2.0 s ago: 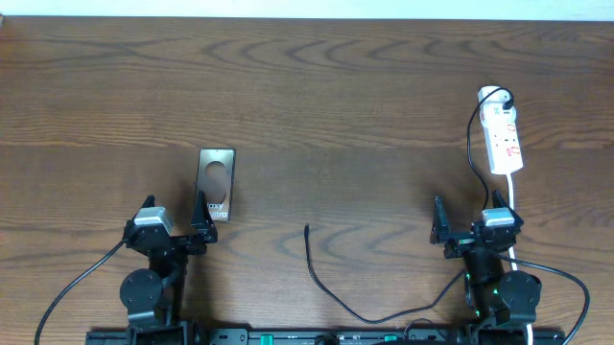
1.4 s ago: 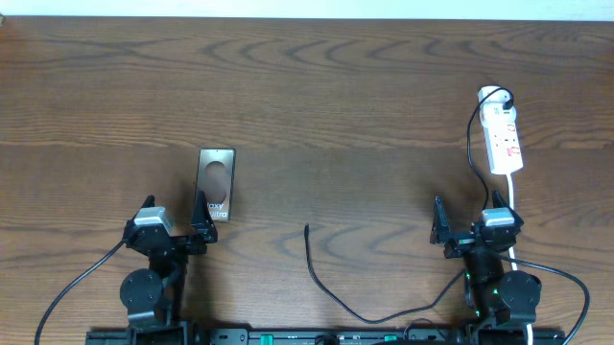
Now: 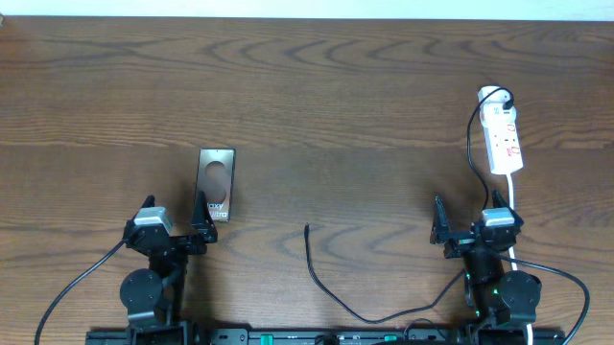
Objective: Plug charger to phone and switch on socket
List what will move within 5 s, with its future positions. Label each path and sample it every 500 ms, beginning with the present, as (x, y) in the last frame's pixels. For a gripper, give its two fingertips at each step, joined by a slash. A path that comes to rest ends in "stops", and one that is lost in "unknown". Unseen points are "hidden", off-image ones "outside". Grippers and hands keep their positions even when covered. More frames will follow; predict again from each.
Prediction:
robot's left gripper: (155, 198)/(202, 195) (155, 198)/(202, 195) (155, 198)/(202, 195) (162, 200)/(208, 198) (152, 170)/(200, 161) (179, 167)/(197, 162) (177, 171)/(223, 162) (178, 153)/(226, 150) (179, 158)/(226, 155) (194, 168)/(240, 170) (193, 177)/(238, 178)

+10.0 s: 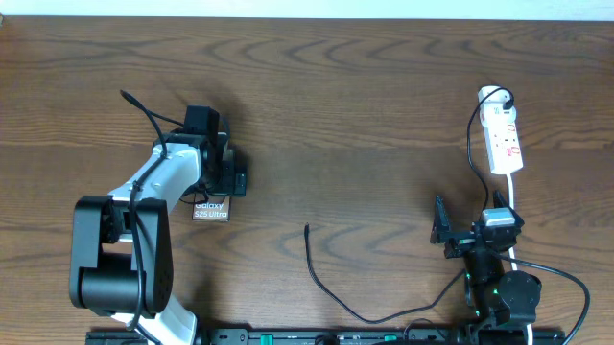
Galaxy S25 Ultra phone: (214, 185) (215, 185) (216, 185) (217, 185) (217, 185) (217, 185) (216, 182) (215, 176) (215, 171) (215, 179) (215, 188)
robot's left gripper: (196, 189)/(239, 191) (197, 190)/(238, 191) (198, 190)/(237, 191) (200, 190)/(236, 192) (201, 190)/(234, 191) (201, 190)/(234, 191) (201, 189)/(234, 190) (198, 172)/(232, 173) (198, 171)/(232, 172) (198, 182)/(232, 183) (199, 197)/(233, 198)

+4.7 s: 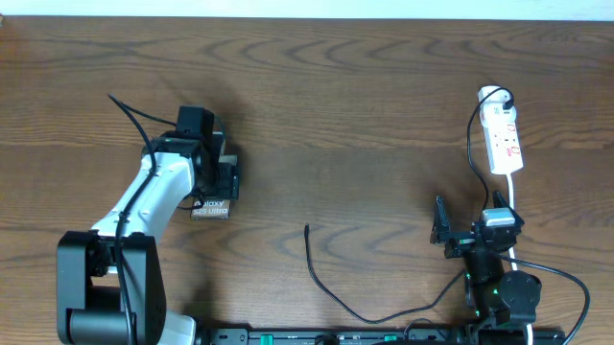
robot's left gripper: (198, 190)/(232, 191) (200, 204)/(233, 205) (200, 202)/(233, 202) (200, 201)/(233, 201) (196, 203)/(237, 203) (198, 200)/(238, 200) (200, 200)/(240, 199) (201, 198)/(241, 197) stops

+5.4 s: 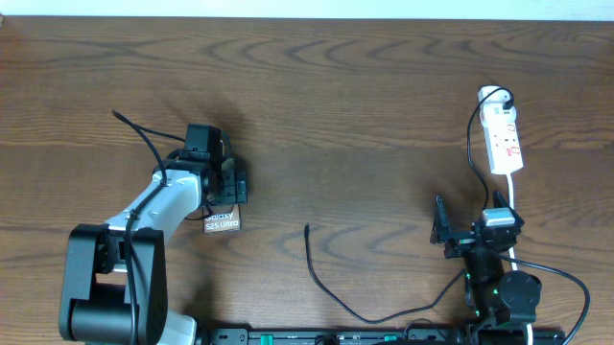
Galaxy S25 Ultra phone: (219, 196) (219, 196) (218, 196) (217, 197) (217, 197) (217, 200) (220, 197) (223, 188) (216, 183) stops
robot's left gripper: (198, 195)/(239, 192) (198, 194)/(239, 191) (198, 195)/(239, 192) (200, 196)/(236, 194) (204, 196)/(232, 194) (203, 197)/(233, 195) (205, 186)/(236, 183) (208, 185)/(239, 183) (201, 186)/(231, 184) (200, 178)/(230, 177) (196, 180)/(236, 178)

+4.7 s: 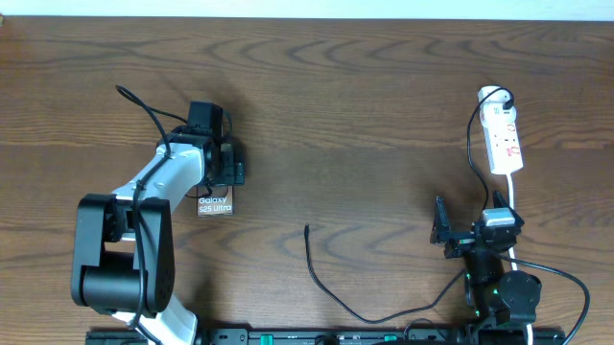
robot's left gripper: (195, 179)/(235, 177) (197, 182)/(238, 180) (202, 183)/(242, 185) (202, 182)/(243, 186) (202, 183)/(243, 186) (204, 183)/(244, 188) (209, 182)/(249, 188) (208, 183)/(248, 190) (205, 185)/(245, 193) stops

